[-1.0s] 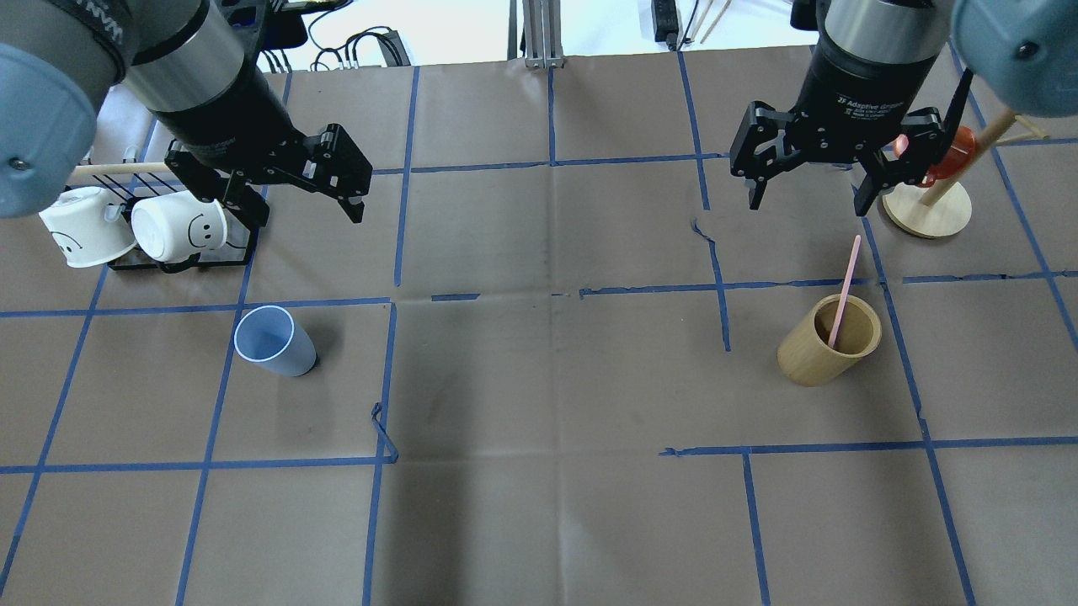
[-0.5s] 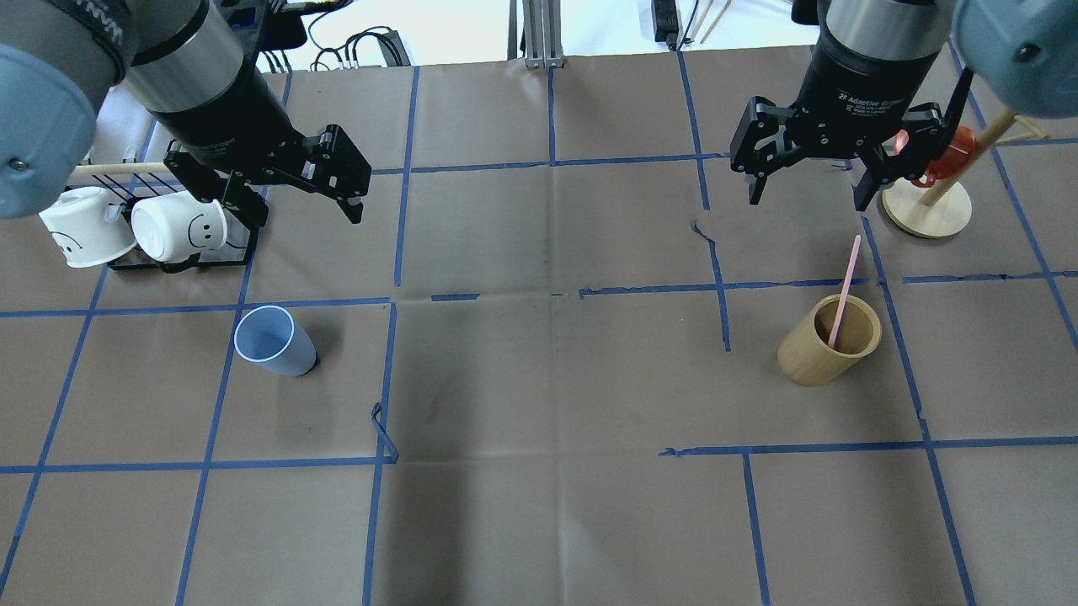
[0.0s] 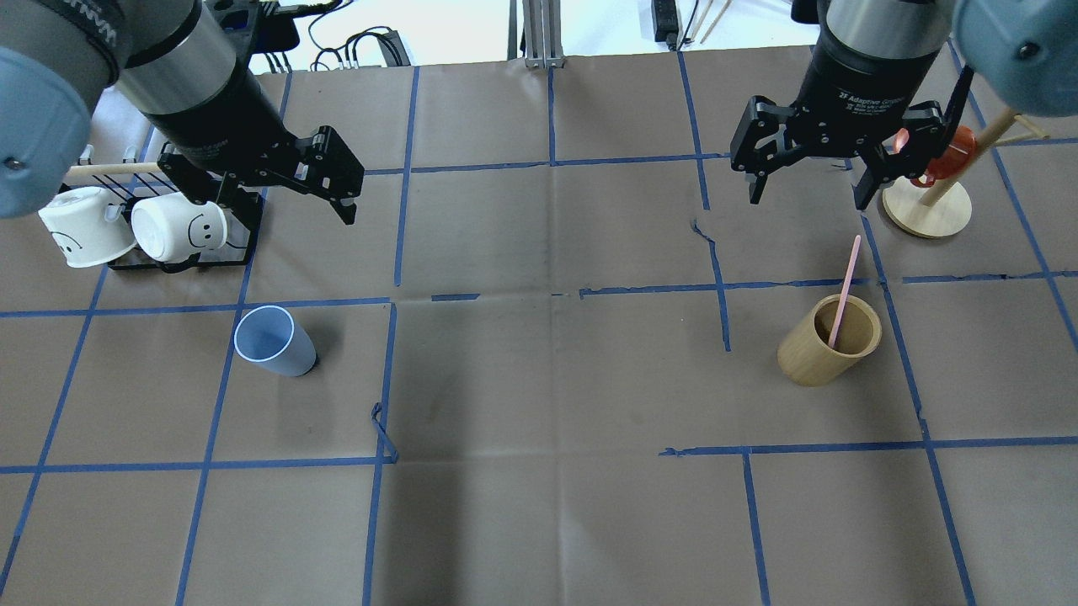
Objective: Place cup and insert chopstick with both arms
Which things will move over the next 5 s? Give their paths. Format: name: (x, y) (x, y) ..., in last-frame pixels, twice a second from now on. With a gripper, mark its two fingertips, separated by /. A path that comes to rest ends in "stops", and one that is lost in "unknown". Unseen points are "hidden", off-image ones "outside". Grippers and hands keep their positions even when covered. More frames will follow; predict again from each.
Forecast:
light blue cup: (275, 340) (275, 340) (275, 340) (275, 340) (275, 340) (287, 334) (326, 314) (425, 273) (514, 264) (538, 276) (551, 271)
pink chopstick: (842, 300) (842, 300) (842, 300) (842, 300) (842, 300) (842, 300) (841, 302) (838, 301) (858, 277) (889, 242) (896, 246)
robot's left gripper: (262, 220)/(348, 217) (226, 235)/(308, 231) (241, 277)/(314, 276) (258, 304)/(322, 305) (279, 324)/(330, 325) (295, 336)/(311, 336) (327, 312)/(330, 312) (451, 252)/(454, 251) (540, 254)/(543, 253) (558, 267)/(561, 266) (555, 267)/(578, 264)
robot's right gripper: (757, 197)/(853, 203) (757, 194)/(853, 200) (808, 183)/(904, 188) (876, 171)/(967, 176) (824, 206)/(904, 210) (809, 243)/(884, 246) (833, 260)/(867, 261) (851, 261)/(856, 261) (879, 214)/(885, 214) (927, 160)/(934, 160) (928, 167)/(934, 168)

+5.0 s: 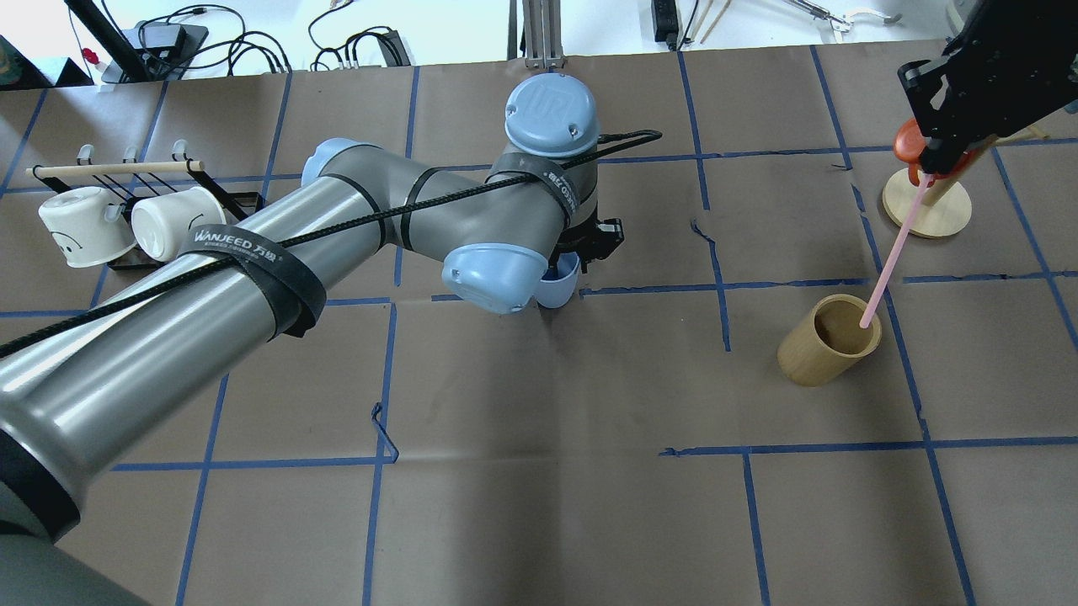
pink chopstick: (896, 246) (854, 241) (797, 232) (721, 231) (568, 197) (549, 210) (552, 224) (551, 232) (554, 233) stops
robot's left gripper: (555, 267)/(578, 264) (511, 240)/(579, 237) (388, 220)/(468, 224) (265, 216)/(353, 218) (250, 215)/(339, 217) (241, 211)/(331, 204) stops
robot's right gripper: (928, 167)/(934, 168) (900, 169)/(907, 170) (815, 162)/(821, 163) (678, 159)/(683, 160) (578, 131)/(583, 133) (554, 146)/(559, 147) (555, 161)/(560, 162) (551, 179)/(562, 181) (547, 151)/(602, 161) (643, 129)/(726, 133) (748, 189)/(839, 195)

